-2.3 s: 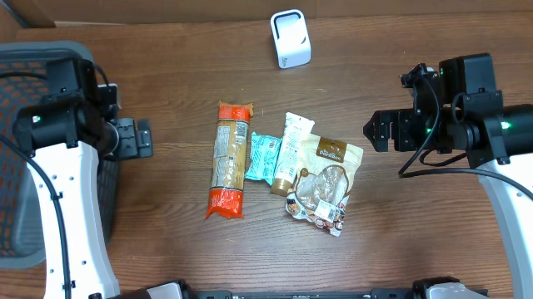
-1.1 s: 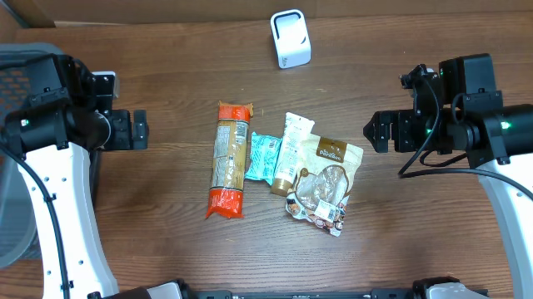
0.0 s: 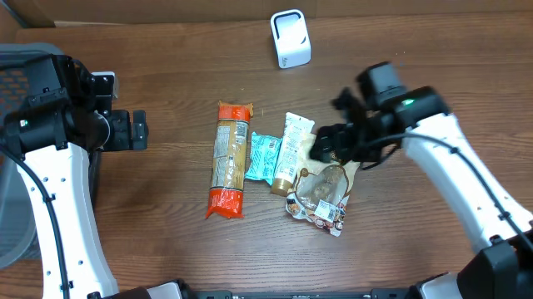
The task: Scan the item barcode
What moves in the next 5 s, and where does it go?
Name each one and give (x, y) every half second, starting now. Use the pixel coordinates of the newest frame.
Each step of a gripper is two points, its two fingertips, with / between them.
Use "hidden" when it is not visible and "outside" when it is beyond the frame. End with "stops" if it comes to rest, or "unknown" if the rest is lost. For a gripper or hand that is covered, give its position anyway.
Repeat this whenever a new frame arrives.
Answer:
beige and brown snack pouch: (324, 184) (324, 184) (325, 184) (343, 169) (350, 147) (358, 128) (360, 125) stops
right gripper: (311, 153)/(313, 157) (248, 190)/(251, 194) (253, 209)/(257, 214) (295, 192)/(298, 197) (332, 171)/(336, 176) (364, 143)/(366, 149) (357, 126)/(365, 137) (351, 132)/(364, 158) (349, 142)/(364, 160) (355, 139)/(371, 151) (358, 124)/(373, 146)

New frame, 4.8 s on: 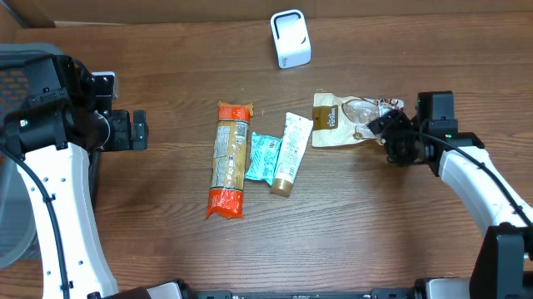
beige and brown snack pouch: (359, 120) (359, 120) (356, 119) (351, 134) (345, 148) (336, 158) (335, 156) (333, 156) (335, 156) (340, 143) (326, 85)
right gripper: (367, 125)/(381, 141) (345, 122)/(361, 153) (346, 128)/(361, 148) (353, 133)/(364, 143) (354, 140)/(363, 144) (344, 148)/(354, 155) (335, 151)/(350, 157) (326, 151)/(343, 156) (334, 153)/(344, 155) (338, 140)/(344, 143) (319, 91)/(325, 95)

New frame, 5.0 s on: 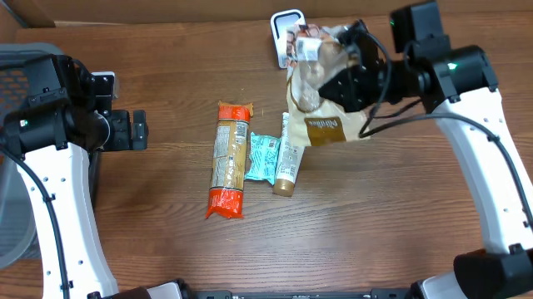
beige and brown snack pouch: (326, 85) (341, 8) (329, 12) (318, 21) (311, 27) (313, 26) (296, 32) (376, 38) (435, 61) (461, 110) (451, 138)
right gripper: (319, 91)/(325, 95) (318, 25)/(325, 27) (311, 12)/(318, 12) (303, 20)/(310, 21) (297, 26)/(304, 28) (296, 27)/(304, 29) (279, 36)/(289, 36) (366, 40)/(372, 44) (432, 62)/(435, 67) (463, 109)/(468, 113) (460, 139)/(466, 145)

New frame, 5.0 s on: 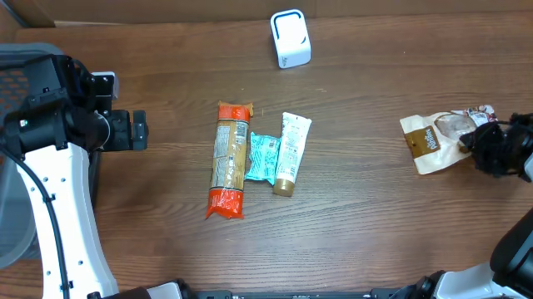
white tube with gold cap: (290, 154) (290, 154) (290, 154) (290, 154) (290, 154) (301, 149) (325, 135) (326, 133) (324, 133) (315, 137) (309, 151)
right gripper: (460, 139)/(466, 145) (436, 126)/(454, 145) (344, 114)/(371, 130) (294, 144)/(312, 155) (244, 174)/(253, 180) (286, 173)/(295, 178) (329, 135)/(339, 144) (308, 122)/(329, 150) (308, 139)/(326, 156) (312, 148)/(322, 145) (305, 151)/(316, 157)

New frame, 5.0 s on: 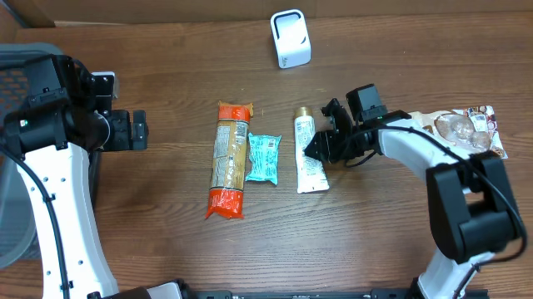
white tube with gold cap: (309, 151) (304, 146) (297, 121) (294, 88) (293, 54) (292, 32) hidden (320, 22) (319, 26) (329, 34) (354, 53)
right gripper: (305, 151)/(316, 157) (302, 147)/(311, 151) (296, 125)/(303, 127) (294, 97)/(300, 100) (293, 66)/(299, 69) (282, 38)/(288, 39) (286, 24)/(292, 23) (314, 18)/(321, 23) (314, 23)/(321, 28) (321, 30)/(328, 35) (341, 48)/(349, 54)

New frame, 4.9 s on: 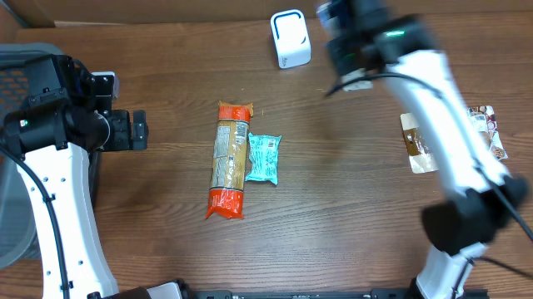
beige and brown snack pouch: (452, 138) (460, 140) (467, 142) (473, 144) stops
white tube with gold cap: (348, 48) (375, 74) (402, 100) (424, 121) stops
small teal packet: (263, 158) (263, 158) (263, 158) (263, 158) (263, 158) (263, 158) hidden (276, 151) (279, 152) (276, 159) (272, 167)
right gripper: (335, 43)/(341, 48) (368, 68)/(378, 77) (401, 94)/(414, 106) (408, 111)/(426, 127) (315, 113)/(339, 127) (250, 159)/(266, 172) (242, 170)/(252, 176) (270, 160)/(279, 163) (284, 143)/(293, 147) (278, 148)/(287, 151) (272, 153)/(281, 155)

